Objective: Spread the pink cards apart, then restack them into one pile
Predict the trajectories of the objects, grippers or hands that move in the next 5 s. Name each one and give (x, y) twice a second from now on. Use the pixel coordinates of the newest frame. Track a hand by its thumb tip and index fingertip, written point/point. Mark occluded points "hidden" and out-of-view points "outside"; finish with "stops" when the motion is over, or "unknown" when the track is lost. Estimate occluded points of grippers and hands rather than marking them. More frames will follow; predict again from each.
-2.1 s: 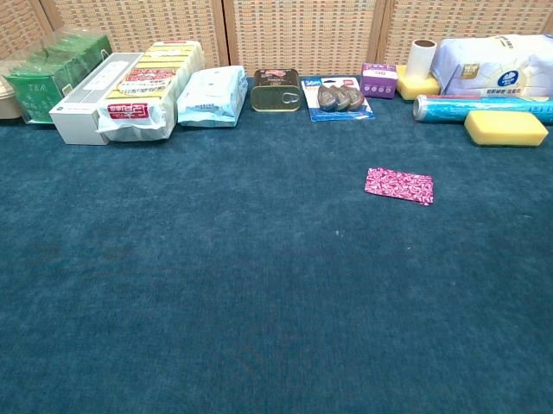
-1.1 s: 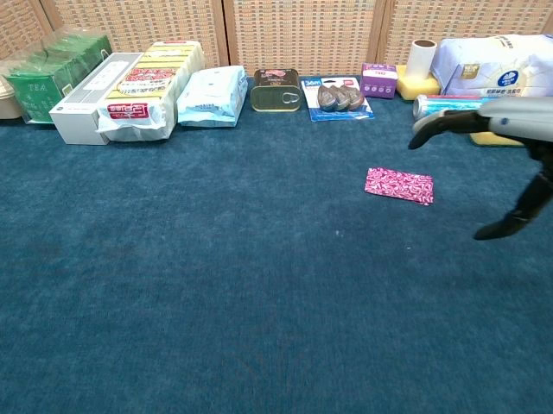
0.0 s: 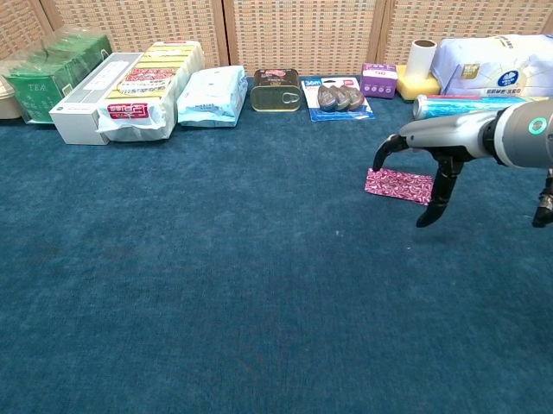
pink patterned card: (399, 185) (399, 185) (403, 198) (408, 219) (411, 242) stops
pink patterned card: (399, 185) (399, 185) (401, 187) (404, 190) (404, 190) (402, 190) (398, 191) (362, 204) (332, 214) (324, 217) (324, 217)
robot hand: (419, 225)/(375, 170) (416, 237)/(372, 183) (430, 260)/(378, 204) (449, 287)/(386, 226) (460, 299)/(385, 229) (442, 249)/(386, 190) (429, 239)/(386, 190) (394, 252)/(351, 202) (361, 263)/(319, 209) (357, 238)/(317, 178) (376, 200)/(347, 140)

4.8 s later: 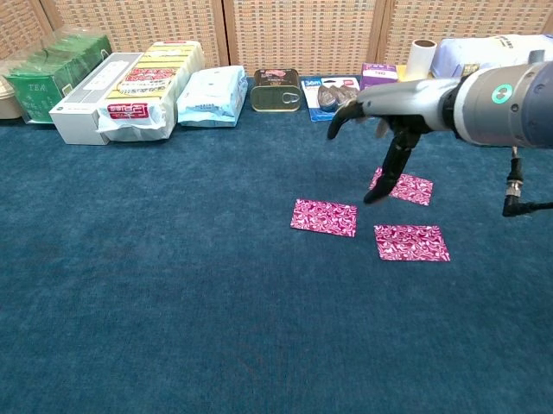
pink patterned card: (402, 186) (402, 186) (402, 186) (402, 186) (402, 186) (402, 186) (402, 186) (402, 187) (403, 188) (374, 189) (342, 201)
robot hand: (366, 202)/(330, 138) (391, 198)/(372, 143) (402, 199)/(396, 153) (397, 205)/(394, 164) (396, 204)/(397, 170) (397, 202)/(398, 172) (398, 202)/(400, 172) (398, 202)/(401, 174) (399, 202)/(401, 174) (371, 203)/(370, 174) (341, 215)/(340, 187)

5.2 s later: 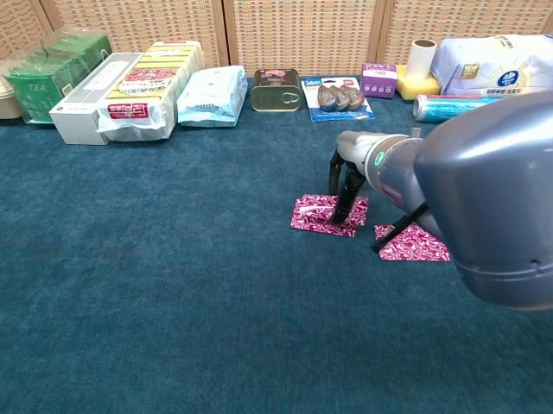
pink patterned card: (334, 210) (321, 214) (317, 213) stops
robot hand: (333, 223)/(333, 195) (320, 229)/(321, 201) (317, 229)/(317, 200) (315, 232)/(314, 201) (317, 231)/(314, 194) (318, 226)/(310, 183) (340, 229)/(320, 178) (379, 250)/(341, 192) (414, 254)/(372, 197) (423, 256)/(387, 204) (418, 261)/(384, 209)

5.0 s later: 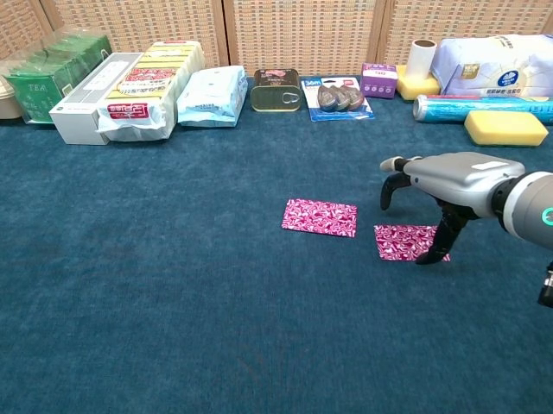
pink patterned card: (411, 243) (411, 243) (411, 243) (411, 243) (409, 244) (391, 225) (360, 213) (336, 210) (330, 209) (328, 213) (325, 213)
robot hand: (418, 261)/(384, 209) (424, 262)/(394, 214) (425, 264)/(404, 223) (424, 265)/(405, 224) (423, 264)/(404, 224) (408, 242)/(391, 208) (373, 229)/(363, 199) (342, 225)/(340, 198) (334, 224)/(334, 197) (329, 229)/(330, 201) (326, 229)/(326, 200)

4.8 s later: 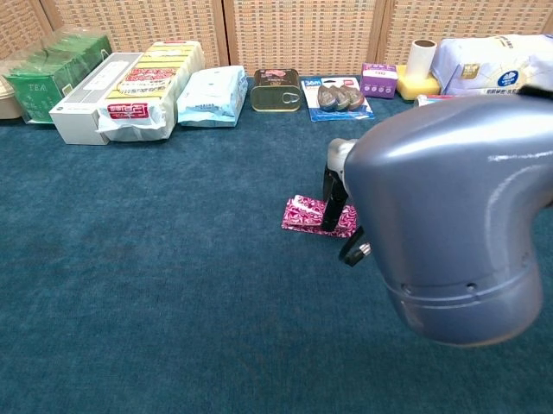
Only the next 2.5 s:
robot hand: (325, 229)/(326, 201) (328, 229)/(327, 199) (323, 231)/(321, 198) (345, 184)/(326, 124) (434, 97)/(410, 48) (547, 9)/(531, 0)

